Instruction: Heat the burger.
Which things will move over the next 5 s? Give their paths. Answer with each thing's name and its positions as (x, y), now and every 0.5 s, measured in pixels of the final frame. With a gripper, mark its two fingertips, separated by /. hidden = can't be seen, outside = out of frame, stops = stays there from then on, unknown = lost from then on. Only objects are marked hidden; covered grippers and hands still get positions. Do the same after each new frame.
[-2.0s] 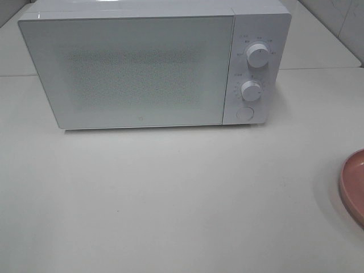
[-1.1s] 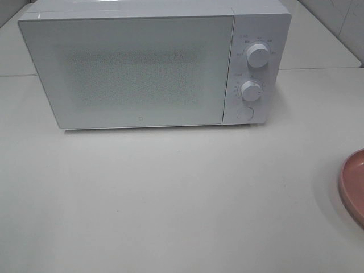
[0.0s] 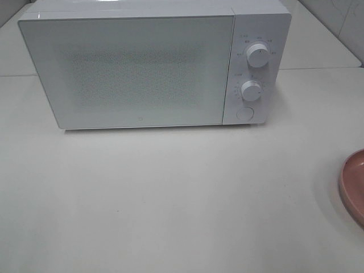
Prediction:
black robot gripper: outside outside outside outside outside (293, 116)/(297, 116) (275, 118)/(278, 122) (273, 119)/(274, 123) (268, 120)/(269, 123) (263, 120)/(264, 123) (254, 117)/(255, 120)

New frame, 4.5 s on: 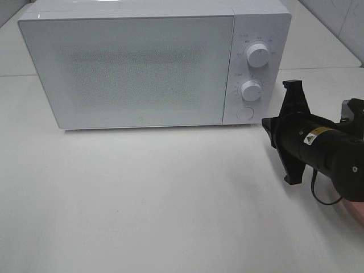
white microwave door: (133, 71) (133, 71) (133, 71) (133, 71) (132, 80) (112, 110) (86, 132) (79, 135) stops
black robot gripper: (263, 120)/(264, 123) (254, 117)/(255, 120) (245, 114)/(246, 117) (241, 111)/(241, 115) (239, 112)/(240, 115) (239, 112)/(240, 115) (241, 109)/(242, 113) (239, 121)/(240, 124) (249, 124)/(251, 127) (271, 140)/(274, 142) (296, 163)/(302, 163)

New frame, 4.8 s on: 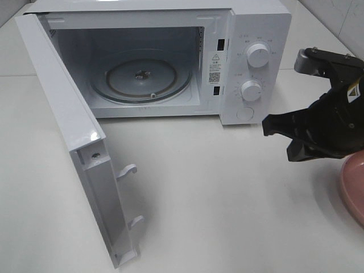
black robot gripper: (288, 158)/(292, 160) (308, 170)/(318, 168) (329, 182)/(343, 176) (344, 192)/(363, 184) (341, 197)/(363, 185) (338, 202)/(362, 187) (333, 205)/(358, 190) (340, 206)/(354, 195) (349, 206)/(357, 196) (356, 205)/(362, 198) (360, 209)/(363, 203)

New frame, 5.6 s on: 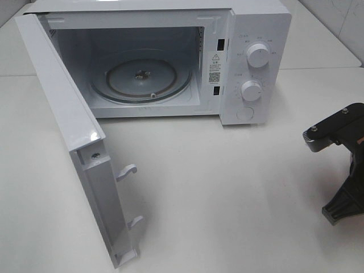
pink plate: hidden (361, 158) (350, 154) (327, 156) (288, 148) (250, 140) (233, 128) (222, 124) (200, 133) (176, 123) (160, 107)
burger: hidden hidden hidden (336, 121) (283, 115) (230, 110) (208, 101) (198, 99) (179, 110) (159, 101) (143, 87)
black robot gripper: (362, 209)/(363, 203) (362, 208)/(363, 202) (359, 204)/(361, 197) (344, 200)/(347, 189) (315, 191)/(316, 181) (285, 183)/(286, 173) (276, 168)/(276, 158) (269, 161)/(270, 152) (248, 166)/(251, 156) (218, 146)/(220, 138) (196, 126)/(198, 118)

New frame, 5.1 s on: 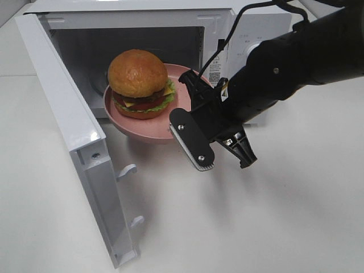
pink plate: (158, 104) (152, 105) (145, 90) (148, 80) (147, 77) stops
burger: (140, 84) (135, 87) (131, 71) (135, 61) stops
black robot gripper: (192, 122)/(194, 114) (180, 118)/(182, 111) (171, 102)/(172, 96) (165, 96)/(166, 89) (160, 94)/(161, 87) (158, 100)/(159, 85) (165, 113)/(165, 90) (185, 129)/(185, 101) (213, 148)/(216, 119) (251, 168)/(260, 142) (301, 189)/(311, 162)

